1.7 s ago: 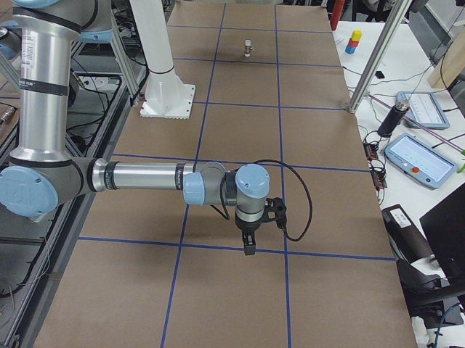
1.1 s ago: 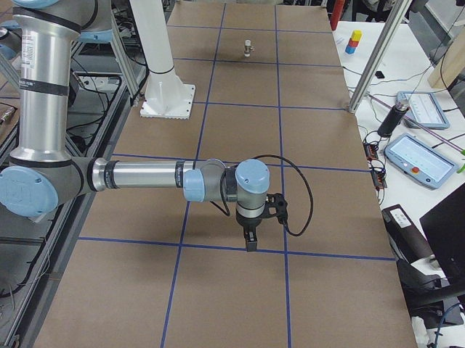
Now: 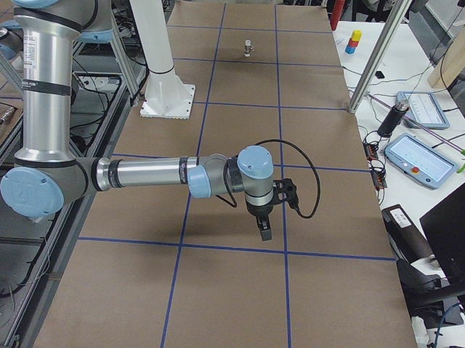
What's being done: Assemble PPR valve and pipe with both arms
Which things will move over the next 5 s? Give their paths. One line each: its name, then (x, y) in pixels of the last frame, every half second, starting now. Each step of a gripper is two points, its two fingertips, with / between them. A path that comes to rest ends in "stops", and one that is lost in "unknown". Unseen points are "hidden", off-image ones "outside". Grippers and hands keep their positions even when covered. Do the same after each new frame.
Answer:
white PPR valve: (248, 48) (248, 48) (248, 48) (248, 48) (248, 48) (248, 48) (248, 48) (248, 48) (248, 48) (253, 53) (258, 59)
robot's left gripper: outside/(271, 0) (274, 17)/(269, 23) (263, 32)/(257, 37) (252, 36)/(247, 42) (248, 40)/(243, 46) (247, 41)/(242, 47) (247, 42)/(242, 49) (248, 43)/(243, 49) (247, 46)/(245, 49) (250, 47)/(247, 50) (258, 52)/(256, 56)

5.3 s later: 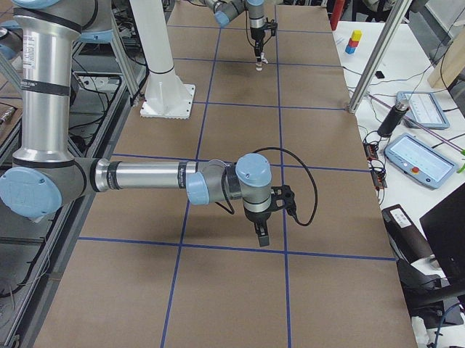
white PPR valve: (260, 62) (261, 77) (262, 92) (261, 97) stops
robot's left gripper: (259, 58)/(258, 62) (262, 77)/(260, 82) (262, 89)/(260, 94) (261, 95)/(259, 100) (259, 96)/(257, 101) (259, 97)/(257, 102) (264, 90)/(260, 99) (273, 70)/(269, 79) (285, 37)/(279, 44) outside/(280, 6) outside
robot's right gripper: (257, 218)/(263, 242) (257, 218)/(263, 242) (257, 218)/(263, 242) (257, 218)/(263, 242) (258, 218)/(263, 242) (258, 218)/(263, 242) (258, 218)/(263, 242) (257, 216)/(263, 241) (259, 213)/(264, 237) (263, 185)/(265, 208) (258, 163)/(257, 183)

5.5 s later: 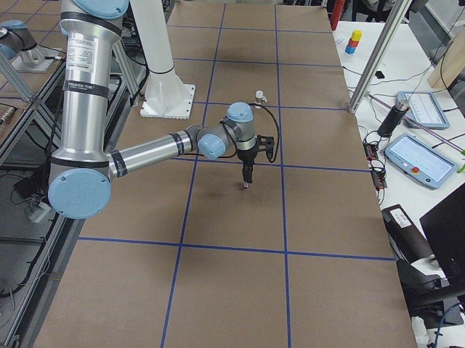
small metal pipe fitting: (246, 186) (246, 186) (246, 186) (246, 186) (246, 186) (246, 186) (252, 175) (259, 164) (267, 143) (269, 122) (265, 109)
robot's right gripper: (252, 165)/(250, 182) (254, 169)/(253, 185) (250, 170)/(250, 182) (247, 172)/(247, 184) (245, 176)/(245, 186) (245, 177)/(245, 186) (245, 178)/(245, 183) (254, 166)/(254, 170) (268, 136)/(268, 140) (272, 106)/(272, 110) (264, 89)/(263, 92)

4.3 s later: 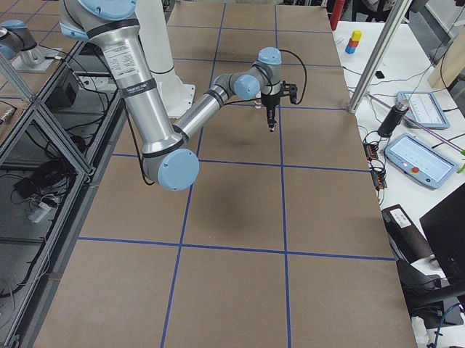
small metal pipe fitting: (272, 128) (267, 115) (262, 102) (257, 89) stops
robot's right gripper: (272, 119)/(272, 123) (269, 96)/(268, 100) (259, 85)/(257, 89) (256, 85)/(255, 89) (258, 83)/(257, 86) (260, 84)/(259, 88) (258, 85)/(257, 88) (257, 86)/(256, 89) (256, 88)/(255, 91) (258, 86)/(256, 93) (261, 81)/(257, 92)

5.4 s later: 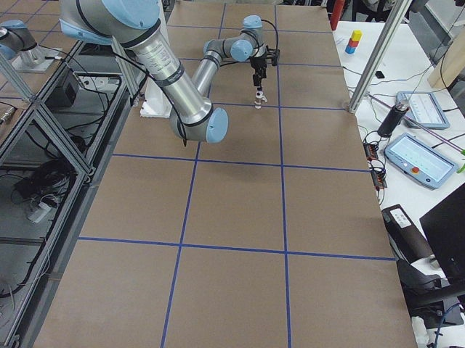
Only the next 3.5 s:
robot's right gripper: (275, 79)/(272, 91) (303, 94)/(303, 108) (311, 137)/(317, 154) (292, 192)/(299, 213) (272, 226)/(277, 251) (267, 232)/(270, 257) (266, 232)/(269, 258) (262, 236)/(264, 261)

